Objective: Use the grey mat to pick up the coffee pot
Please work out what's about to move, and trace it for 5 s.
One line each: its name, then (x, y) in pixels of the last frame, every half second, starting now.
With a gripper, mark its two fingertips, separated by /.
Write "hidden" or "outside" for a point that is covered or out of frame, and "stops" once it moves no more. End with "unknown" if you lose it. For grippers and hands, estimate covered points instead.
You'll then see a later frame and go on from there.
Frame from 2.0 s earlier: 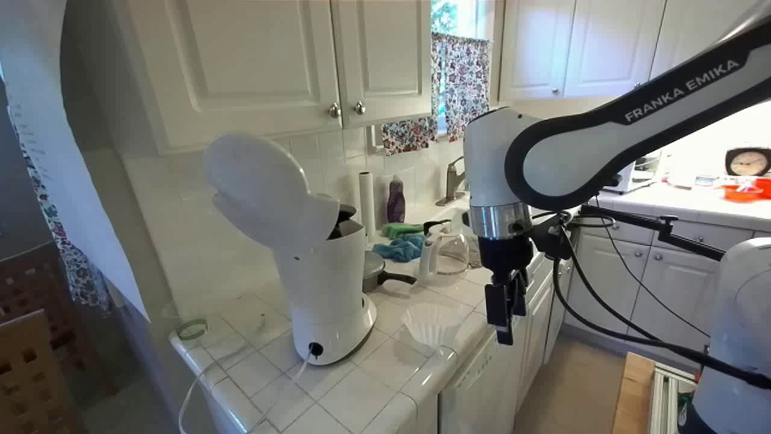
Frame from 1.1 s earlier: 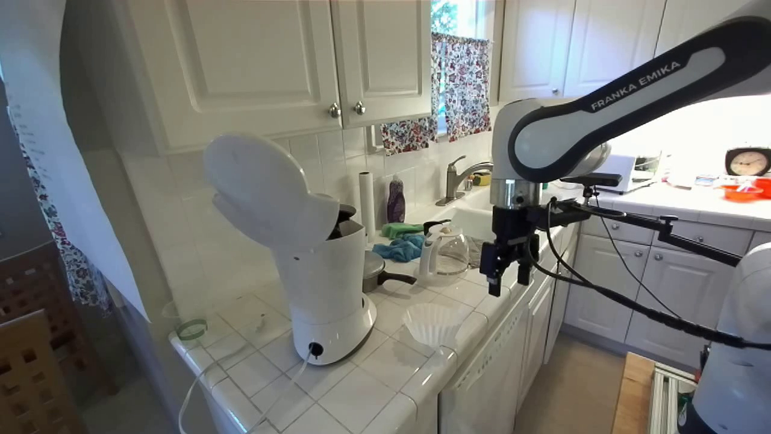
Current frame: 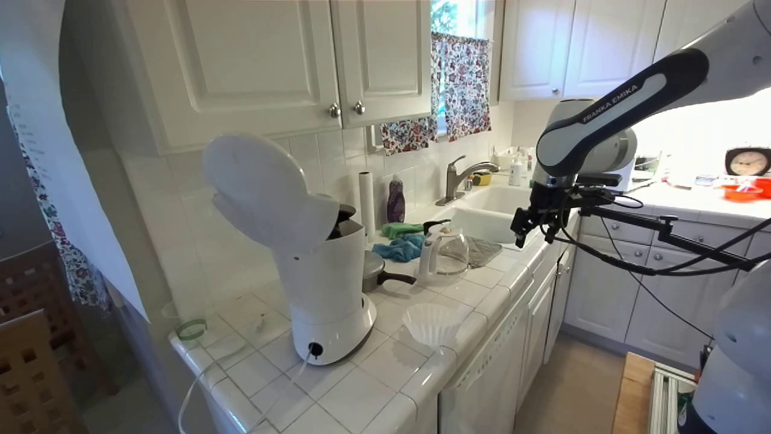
gripper: (547, 242)/(520, 247) (546, 241)/(519, 245) (546, 219)/(518, 221) (534, 220)/(509, 223) (521, 220)/(498, 223) (520, 219)/(497, 221) (504, 221)/(482, 224) (498, 234)/(478, 236) (489, 240)/(470, 243) (484, 245)/(467, 249) (481, 247)/(474, 250)

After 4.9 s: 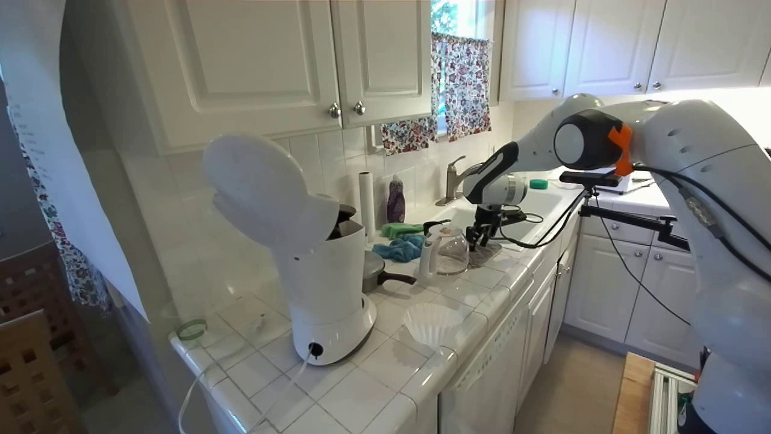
grey mat: (478, 251) (478, 252) (478, 251) (478, 237) (478, 223) (474, 206) (462, 195) (450, 199) (438, 207) (426, 215) (426, 226)
gripper: (483, 247)/(472, 250) (480, 247)/(479, 248) (481, 245)/(480, 245) (482, 228)/(481, 229) (481, 211)/(481, 211) (478, 194)/(478, 194) (469, 179)/(469, 179) (455, 179)/(454, 179) (441, 187)/(440, 187) (429, 198)/(429, 198) (428, 209)/(427, 209)

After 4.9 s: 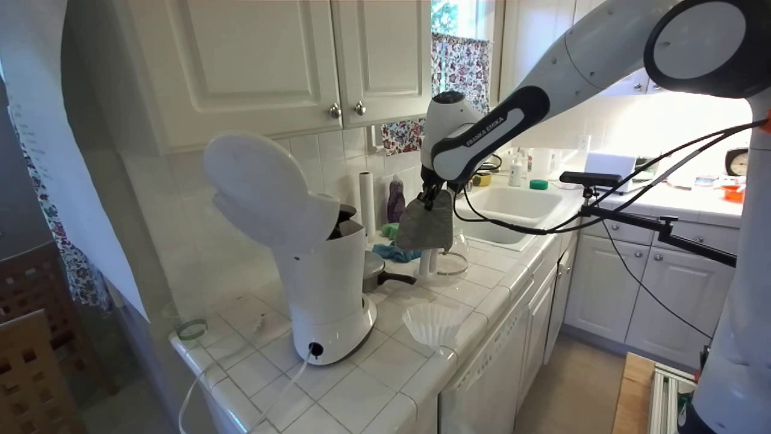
grey mat: (425, 224) (428, 237) (427, 240) (425, 242) (422, 244) (419, 244) (416, 245) (417, 245) (418, 264) (416, 268) (414, 269)
gripper: (428, 207)/(428, 208) (428, 219)/(428, 219) (429, 224)/(429, 224) (424, 221)/(424, 221) (421, 225)/(421, 226) (417, 228)/(417, 228) (413, 225)/(413, 226) (413, 224)/(413, 224) (416, 230)/(416, 233) (418, 221)/(413, 240) (425, 214)/(413, 240)

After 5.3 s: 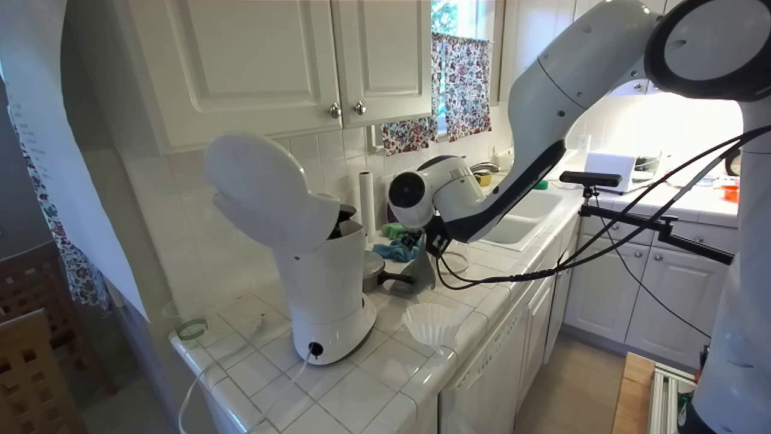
gripper: (429, 218)/(413, 242) (432, 221)/(412, 243) (439, 228)/(417, 247) (439, 228)/(417, 247) (435, 227)/(411, 244) (441, 234)/(415, 249) (441, 242)/(414, 253) (437, 252)/(410, 262) (438, 253)/(411, 263) (433, 256)/(412, 264) (427, 259)/(418, 262)

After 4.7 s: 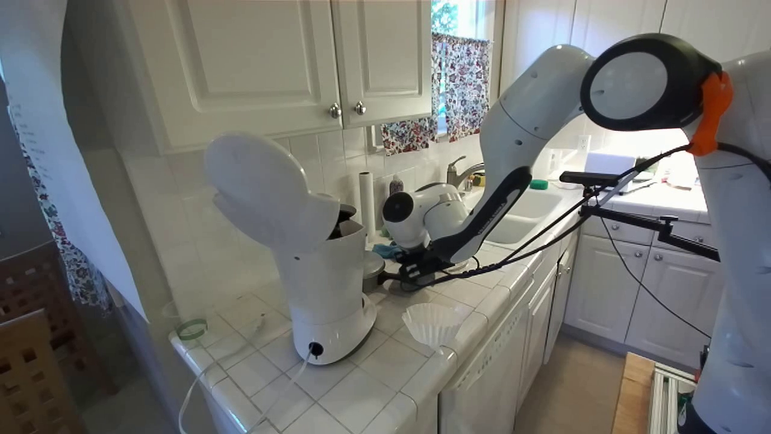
glass coffee pot: (446, 253) (449, 250) (453, 247) (457, 243) (464, 236) (466, 224) (465, 215) (463, 219) (462, 228) (463, 236) (464, 241)
gripper: (430, 257)/(415, 263) (424, 260)/(420, 261) (422, 254)/(422, 254) (427, 245)/(427, 245) (435, 239)/(435, 239) (440, 222)/(440, 222) (436, 211)/(436, 211) (434, 212)/(434, 212) (432, 218)/(432, 218) (431, 227)/(431, 227) (433, 235)/(433, 235)

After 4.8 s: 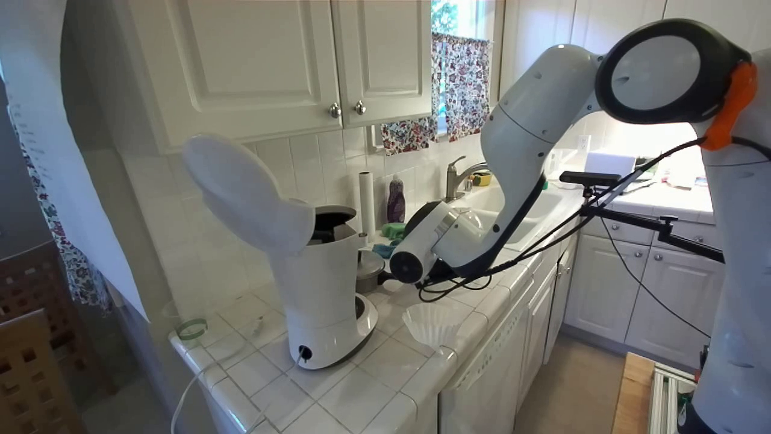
gripper: (433, 232)/(433, 232) (432, 237)/(432, 237) (433, 240)/(433, 240) (433, 241)/(433, 241) (433, 244)/(433, 244) (433, 246)/(433, 246) (435, 244)/(430, 246) (441, 243)/(422, 251) (445, 242)/(419, 252) (441, 246)/(416, 256) (432, 250)/(407, 260)

